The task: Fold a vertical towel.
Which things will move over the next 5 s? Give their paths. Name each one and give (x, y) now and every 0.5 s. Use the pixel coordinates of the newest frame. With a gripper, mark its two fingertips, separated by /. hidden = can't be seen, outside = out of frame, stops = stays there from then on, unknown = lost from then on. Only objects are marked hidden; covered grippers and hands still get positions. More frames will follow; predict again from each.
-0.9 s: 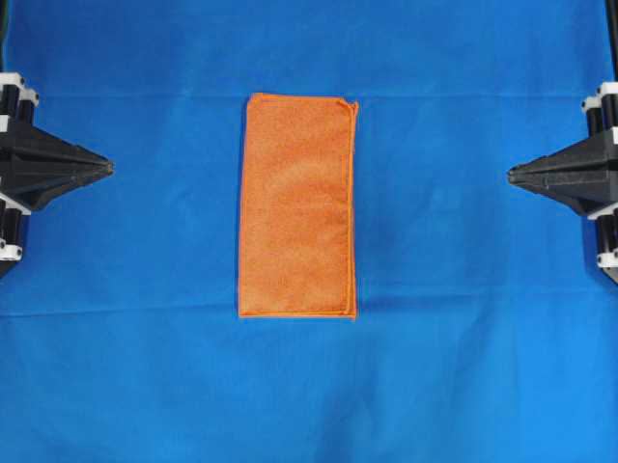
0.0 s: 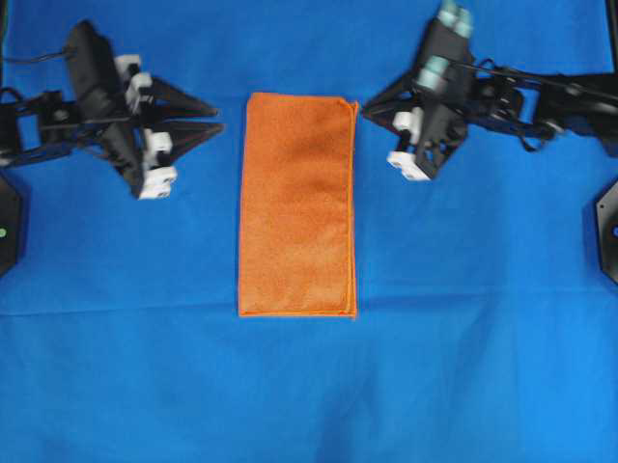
orange towel: (297, 205) (297, 205) (297, 205) (299, 201) (302, 168) (305, 144) (305, 149) (304, 177) (305, 191) stops
robot's left gripper: (216, 109)/(224, 133) (235, 80)/(258, 122) (250, 92)/(263, 116) (261, 100)/(265, 107) (265, 66)/(269, 73) (268, 38)/(273, 45) (266, 42)/(270, 50) (250, 107)/(252, 116) (252, 191)/(253, 200) (256, 201)/(257, 210) (259, 203)/(259, 233)
robot's right gripper: (358, 126)/(368, 96) (341, 125)/(361, 78) (336, 124)/(355, 84) (342, 114)/(349, 98) (352, 86)/(361, 70) (356, 55)/(365, 40) (358, 43)/(367, 26) (353, 113)/(359, 94) (352, 193)/(355, 174) (348, 212)/(351, 193) (345, 239)/(353, 183)

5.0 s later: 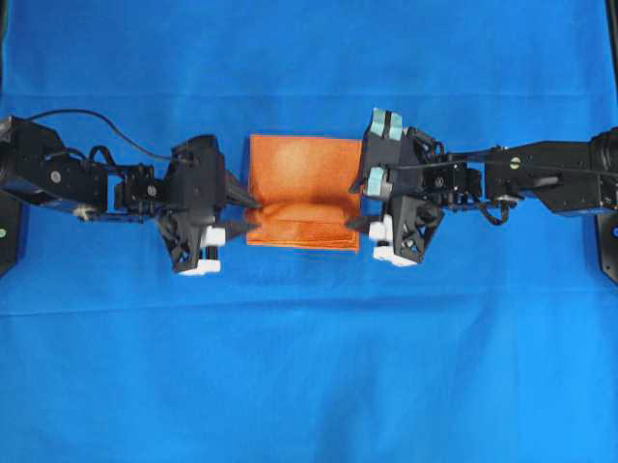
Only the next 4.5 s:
robot's left gripper: (259, 202)/(260, 230) (253, 245)/(247, 287) (219, 218)/(210, 270) (127, 168)/(116, 228) (70, 150)/(62, 208) (64, 161)/(60, 212) stops
robot's right gripper: (345, 237)/(353, 182) (357, 291)/(356, 235) (377, 274)/(372, 205) (464, 232)/(457, 155) (526, 215)/(522, 142) (521, 216)/(522, 154) (513, 222)/(514, 162) stops

